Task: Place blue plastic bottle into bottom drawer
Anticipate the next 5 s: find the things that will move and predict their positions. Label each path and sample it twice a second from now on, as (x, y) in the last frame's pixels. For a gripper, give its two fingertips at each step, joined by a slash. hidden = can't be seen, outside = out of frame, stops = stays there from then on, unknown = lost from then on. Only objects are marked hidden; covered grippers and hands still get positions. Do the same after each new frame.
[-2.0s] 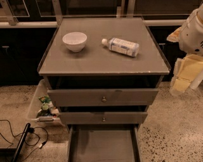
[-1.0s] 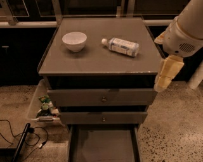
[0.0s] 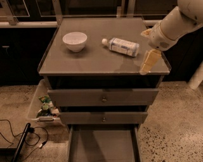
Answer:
blue-labelled plastic bottle: (121, 47) (121, 47) (121, 47) (121, 47) (121, 47) (121, 47) (121, 47) (121, 47) (119, 48) (122, 47) (126, 49)
cream two-finger gripper: (142, 73)/(141, 34) (140, 72)/(140, 34) (138, 67)/(141, 33) (136, 63)/(141, 32) (133, 61)/(137, 34) (130, 59)/(133, 36) (127, 57)/(130, 39) (125, 53)/(128, 42) (126, 52)/(127, 42) (128, 51)/(130, 42) (134, 54)/(134, 43)

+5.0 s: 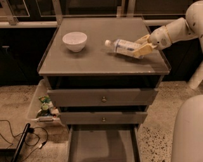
blue-labelled plastic bottle: (126, 49) (137, 53) (149, 59) (151, 80) (146, 92) (141, 103) (132, 122) (126, 131) (123, 133) (120, 136) (116, 140)
cream two-finger gripper: (134, 54)/(134, 43) (145, 61)/(146, 47) (158, 70)/(159, 53) (158, 92)/(160, 74) (153, 104)/(155, 86) (147, 113)/(148, 97) (138, 132)/(139, 116) (133, 140)/(133, 126) (130, 141)/(130, 128) (126, 143)/(127, 131) (121, 146)/(123, 134)

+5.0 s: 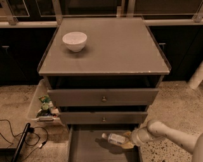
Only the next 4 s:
blue-labelled plastic bottle: (116, 140) (116, 140) (115, 140) (114, 140) (114, 140) (113, 141) (112, 144) stops
cream two-finger gripper: (121, 146)/(123, 134) (121, 147)/(123, 135) (119, 147)/(122, 136) (118, 147)/(121, 136) (117, 147)/(120, 137) (117, 149)/(119, 137) (116, 152)/(118, 139) (119, 156)/(121, 137) (121, 160)/(124, 134)

